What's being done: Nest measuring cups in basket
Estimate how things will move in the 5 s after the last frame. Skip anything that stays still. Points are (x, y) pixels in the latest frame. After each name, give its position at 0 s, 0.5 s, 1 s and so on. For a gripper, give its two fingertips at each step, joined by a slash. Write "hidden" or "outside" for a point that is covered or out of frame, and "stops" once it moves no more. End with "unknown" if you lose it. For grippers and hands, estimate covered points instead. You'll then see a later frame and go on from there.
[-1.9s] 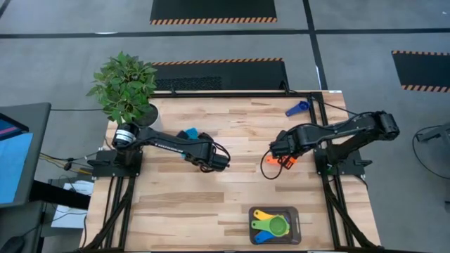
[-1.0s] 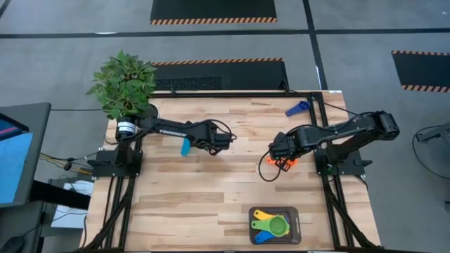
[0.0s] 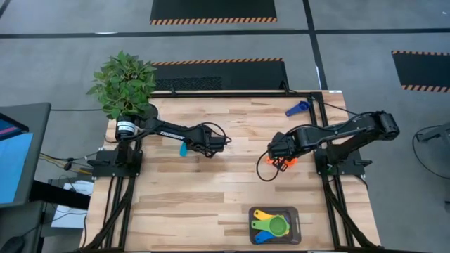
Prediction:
light blue measuring cup: (188, 141) (193, 145) (202, 166) (217, 183) (240, 178) (251, 182) (253, 207) (264, 214) (274, 219) stops
robot's left gripper: (193, 139)/(200, 144) (200, 145)/(201, 146) (209, 168)/(209, 169) (225, 185)/(225, 185) (251, 181)/(251, 181) (260, 187)/(260, 187) (256, 219)/(256, 219) (272, 219)/(272, 219) (280, 229)/(280, 229) (277, 229)/(277, 229) (276, 230)/(276, 230)
robot's right gripper: (285, 153)/(287, 150) (286, 153)/(288, 150) (288, 152)/(289, 150) (290, 152)/(292, 149) (307, 147)/(310, 145) (299, 155)/(302, 153) (284, 170)/(287, 168) (280, 184)/(282, 181) (285, 185)/(287, 182) (284, 176)/(286, 173) (281, 176)/(283, 174)

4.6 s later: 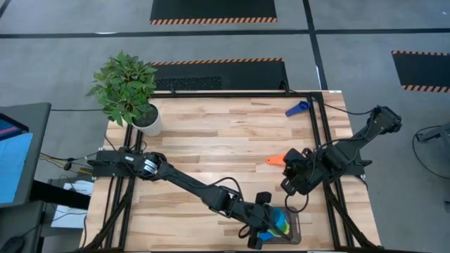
robot's left gripper: (277, 229)/(277, 229) (276, 231)/(276, 231) (276, 233)/(276, 233) (274, 235)/(274, 235) (276, 235)/(275, 238) (279, 222)/(279, 229) (256, 213)/(255, 219) (205, 190)/(204, 193) (176, 170)/(177, 171) (174, 174)/(174, 175) (175, 174)/(175, 174)
robot's right gripper: (283, 175)/(285, 173) (281, 176)/(283, 174) (282, 176)/(283, 173) (281, 175)/(283, 172) (281, 175)/(283, 172) (281, 175)/(283, 172) (284, 177)/(285, 174) (288, 232)/(288, 228) (276, 246)/(277, 245) (278, 241)/(278, 240) (281, 230)/(281, 229)

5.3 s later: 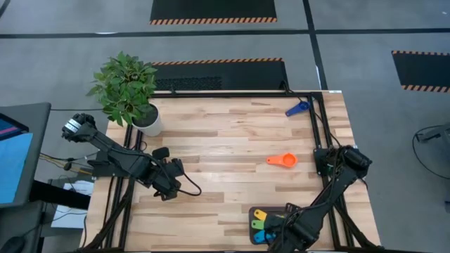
robot's left gripper: (175, 173)/(175, 174) (176, 173)/(176, 174) (176, 172)/(176, 173) (178, 173)/(178, 173) (179, 174)/(180, 175) (180, 174)/(180, 175) (180, 175)/(180, 175) (181, 175)/(181, 175) (184, 177)/(184, 177) (188, 175)/(188, 175) (199, 170)/(199, 171)
robot's right gripper: (283, 234)/(283, 233) (278, 244)/(278, 243) (273, 244)/(273, 243) (266, 243)/(266, 242) (259, 233)/(259, 233) (255, 235)/(255, 234) (261, 226)/(262, 225) (257, 218)/(258, 217) (255, 179)/(256, 179) (291, 139)/(292, 139) (298, 153)/(299, 152)

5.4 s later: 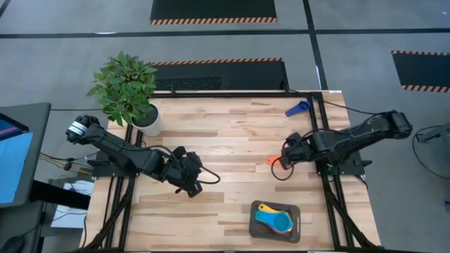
orange measuring cup: (283, 160) (283, 160) (283, 160) (281, 159) (275, 164) (264, 176) (276, 216) (272, 217) (274, 217) stops
robot's right gripper: (292, 156)/(295, 154) (290, 156)/(298, 152) (290, 159)/(298, 155) (289, 160)/(293, 158) (281, 160)/(282, 160) (269, 176)/(270, 176) (284, 220)/(284, 220) (285, 222)/(285, 222) (291, 220)/(291, 219) (289, 218)/(291, 217) (286, 218)/(289, 217)

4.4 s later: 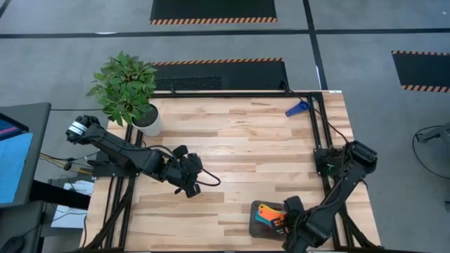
robot's left gripper: (200, 170)/(201, 171) (200, 170)/(201, 171) (200, 170)/(201, 171) (200, 171)/(201, 171) (201, 168)/(201, 168) (202, 159)/(203, 160) (204, 150)/(204, 151) stops
robot's right gripper: (289, 218)/(292, 217) (286, 217)/(288, 216) (287, 221)/(291, 219) (279, 201)/(283, 197) (269, 108)/(273, 105) (322, 77)/(325, 76) (291, 83)/(294, 82) (300, 93)/(303, 92) (299, 100)/(301, 99) (304, 100)/(306, 99) (302, 113)/(305, 110)

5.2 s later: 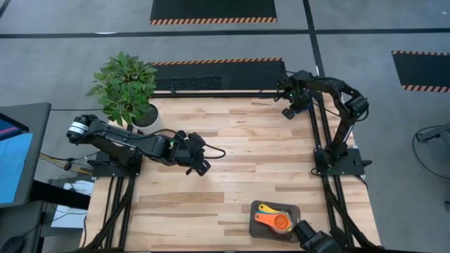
light blue measuring cup: (276, 221) (276, 221) (276, 221) (273, 219) (271, 217) (271, 217) (271, 217) (271, 217) (268, 217) (263, 217) (262, 217)
orange measuring cup: (275, 221) (275, 221) (275, 221) (272, 220) (270, 219) (270, 219) (270, 219) (270, 219) (267, 218) (263, 218) (261, 218)
small dark blue measuring cup: (298, 108) (298, 108) (298, 108) (298, 105) (298, 103) (298, 103) (298, 103) (296, 104) (289, 114) (281, 128) (273, 142)
green measuring cup: (276, 221) (276, 221) (276, 221) (273, 219) (271, 217) (271, 217) (271, 217) (271, 217) (268, 217) (264, 217) (262, 217)
yellow measuring cup: (276, 218) (276, 218) (276, 218) (273, 216) (271, 215) (271, 215) (271, 215) (271, 215) (268, 215) (264, 214) (262, 214)
dark gray basket: (275, 221) (275, 221) (275, 221) (274, 221) (274, 221) (274, 221) (274, 221) (274, 221) (271, 222) (266, 222) (264, 222)
robot's right gripper: (302, 112)/(305, 109) (302, 108)/(304, 107) (306, 111)/(307, 111) (298, 112)/(299, 111) (302, 104)/(302, 104) (302, 106)/(302, 106) (302, 105)/(302, 105) (300, 107)/(300, 107) (292, 114)/(292, 114) (286, 126)/(286, 126) (272, 152)/(272, 152)

